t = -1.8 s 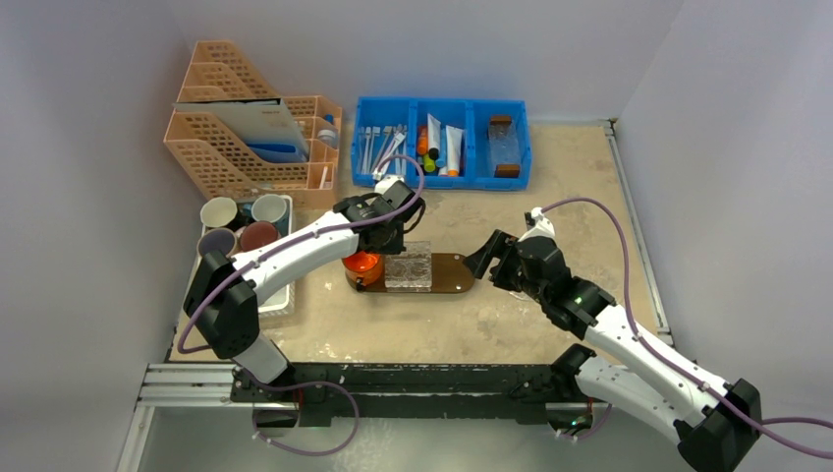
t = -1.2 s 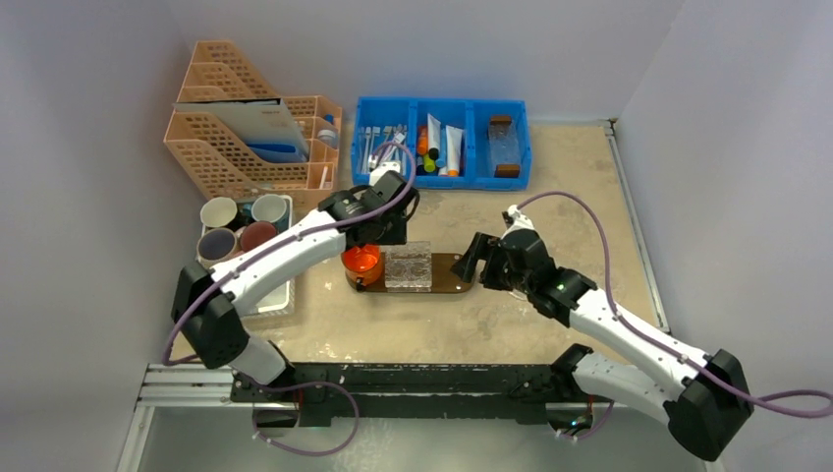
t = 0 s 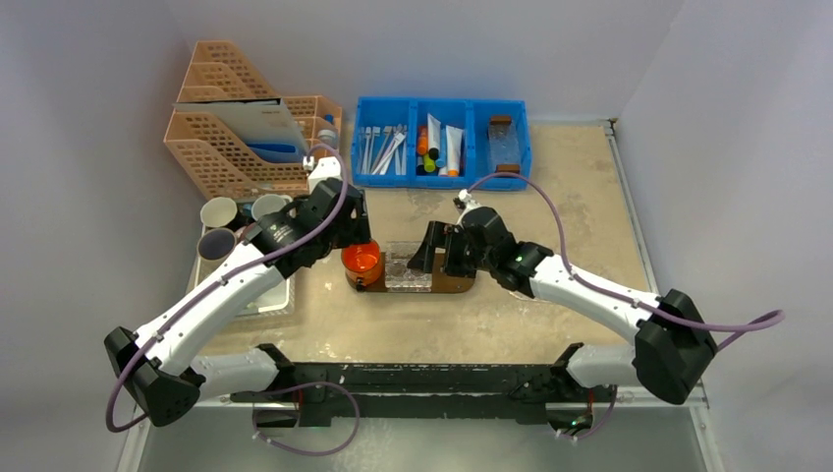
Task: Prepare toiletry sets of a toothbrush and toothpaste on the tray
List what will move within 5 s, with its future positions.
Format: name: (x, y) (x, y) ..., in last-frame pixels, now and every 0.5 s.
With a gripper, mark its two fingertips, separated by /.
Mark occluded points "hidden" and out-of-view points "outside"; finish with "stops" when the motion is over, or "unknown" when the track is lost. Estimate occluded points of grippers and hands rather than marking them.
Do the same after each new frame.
robot's left gripper: (328, 230)/(363, 227) (326, 233)/(361, 229) (324, 234)/(359, 230) (322, 236)/(359, 231) (303, 236)/(344, 229) (263, 233)/(305, 221) (231, 251)/(270, 233) (229, 283)/(262, 259) (229, 291)/(250, 267) (233, 293)/(245, 277) (240, 290)/(244, 285)
robot's right gripper: (409, 264)/(440, 268) (400, 270)/(431, 273) (394, 270)/(425, 273) (410, 268)/(443, 271) (438, 254)/(477, 254) (452, 248)/(493, 244) (450, 248)/(489, 237) (453, 265)/(489, 252) (457, 266)/(493, 250) stops

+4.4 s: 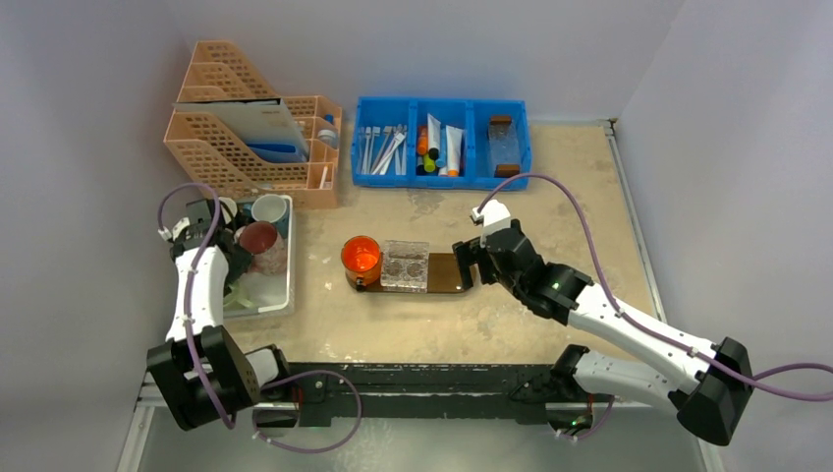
light green mug: (228, 292) (231, 296) (232, 290) (230, 267) (229, 245) (255, 213) (319, 191) (390, 194) (435, 212) (450, 237) (450, 255)
robot's left gripper: (229, 288)/(243, 271) (239, 295)/(246, 286) (235, 285)/(236, 283) (224, 274)/(225, 272) (221, 233)/(223, 231) (270, 193)/(272, 192) (343, 181)/(345, 181) (412, 190)/(414, 191) (457, 215)/(459, 216) (476, 241)/(478, 242) (468, 261)/(470, 262)
robot's right gripper: (459, 264)/(496, 248) (460, 267)/(496, 250) (459, 267)/(495, 250) (459, 266)/(495, 249) (459, 260)/(495, 243) (470, 256)/(509, 240) (486, 249)/(528, 237) (510, 245)/(555, 238) (536, 246)/(583, 244) (549, 249)/(597, 250) (553, 250)/(601, 252)

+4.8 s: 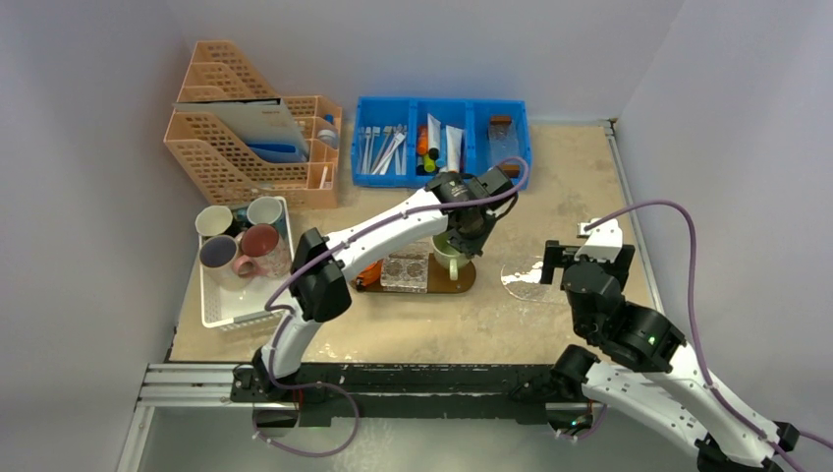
light green mug: (450, 252) (449, 263) stops
robot's left gripper: (470, 255)/(472, 256) (468, 266)/(470, 267) (469, 272)/(471, 273) (466, 274)/(468, 275) (467, 274)/(469, 275) (467, 273)/(470, 274) (465, 271)/(473, 275) (468, 253)/(481, 260) (413, 208)/(438, 213) (351, 212)/(385, 211) (327, 215)/(364, 212)
robot's right gripper: (553, 250)/(601, 252) (553, 251)/(601, 253) (553, 251)/(601, 253) (551, 252)/(599, 253) (551, 252)/(599, 253) (551, 252)/(599, 253) (551, 252)/(599, 253) (551, 252)/(599, 253) (540, 253)/(586, 251) (513, 253)/(557, 245) (475, 227)/(516, 217)

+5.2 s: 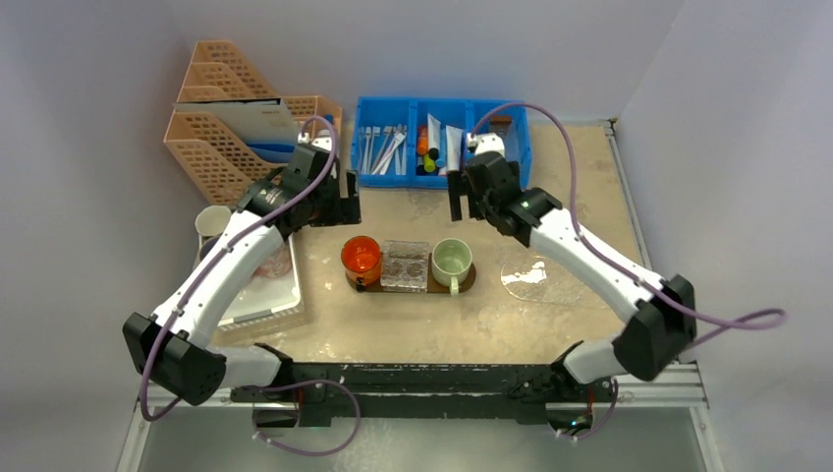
white toothpaste tube with black cap: (433, 136) (433, 136) (433, 136) (433, 136) (433, 136) (433, 136) (436, 142) (441, 157) (441, 152) (442, 149) (444, 144)
robot's right gripper: (459, 204)/(499, 197) (435, 169)/(467, 168) (429, 163)/(452, 163) (430, 157)/(448, 159) (429, 148)/(443, 151) (430, 150)/(442, 152) (436, 159)/(445, 159) (445, 173)/(454, 173) stops

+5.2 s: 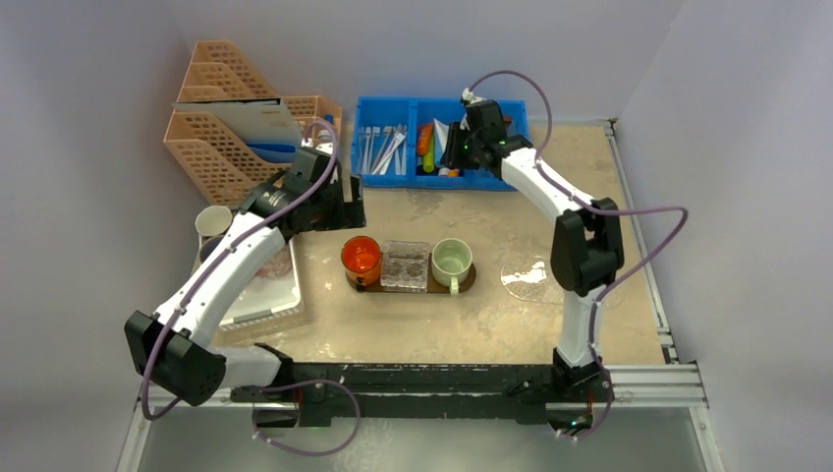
white toothpaste tube with black cap: (445, 142) (444, 147) (431, 161) (410, 177) (407, 184) (406, 185) (405, 182) (402, 176) (409, 188) (411, 205) (414, 221)
robot's left gripper: (327, 223)/(364, 220) (328, 213)/(365, 207) (352, 201)/(383, 188) (371, 194)/(395, 174) (373, 177)/(389, 162) (390, 168)/(395, 161) (394, 163)/(394, 162) (393, 149)/(394, 149) (405, 164)/(406, 164) (409, 182)/(409, 183) (414, 204)/(414, 205)
robot's right gripper: (444, 161)/(454, 162) (448, 176)/(458, 176) (439, 192)/(449, 189) (417, 205)/(428, 199) (416, 212)/(427, 205) (414, 214)/(425, 206) (415, 214)/(426, 206) (421, 224)/(449, 204) (458, 218)/(492, 200) (453, 227)/(484, 206) (443, 236)/(465, 206)

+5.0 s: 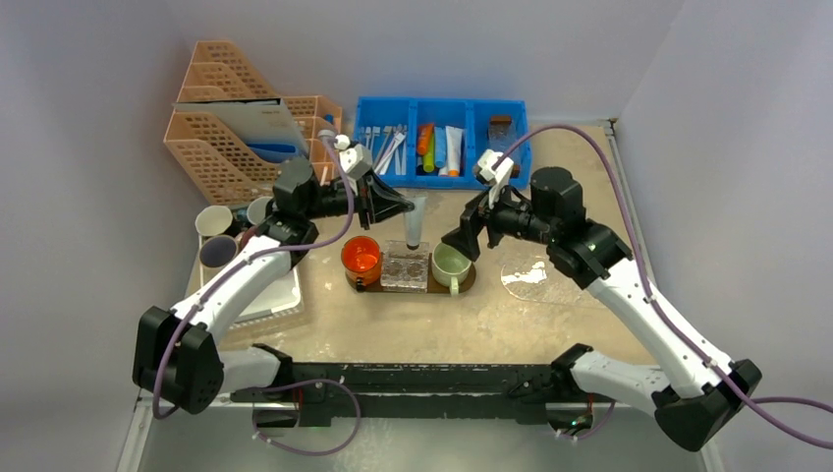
white toothpaste tube with black cap: (414, 222) (413, 227) (413, 232) (412, 237) (407, 238) (399, 236) (396, 240) (396, 243) (396, 246) stops
robot's left gripper: (414, 204)/(414, 205) (418, 220)/(418, 221) (417, 220)/(417, 222) (417, 219)/(417, 223) (375, 182)/(388, 203) (301, 201)/(337, 211) (293, 221)/(329, 226) stops
robot's right gripper: (443, 236)/(465, 206) (426, 227)/(434, 193) (422, 228)/(425, 208) (419, 219)/(419, 219) (413, 226)/(413, 225) (400, 220)/(400, 219) (397, 225)/(397, 225) (397, 231)/(397, 231) (396, 232)/(396, 232) stops

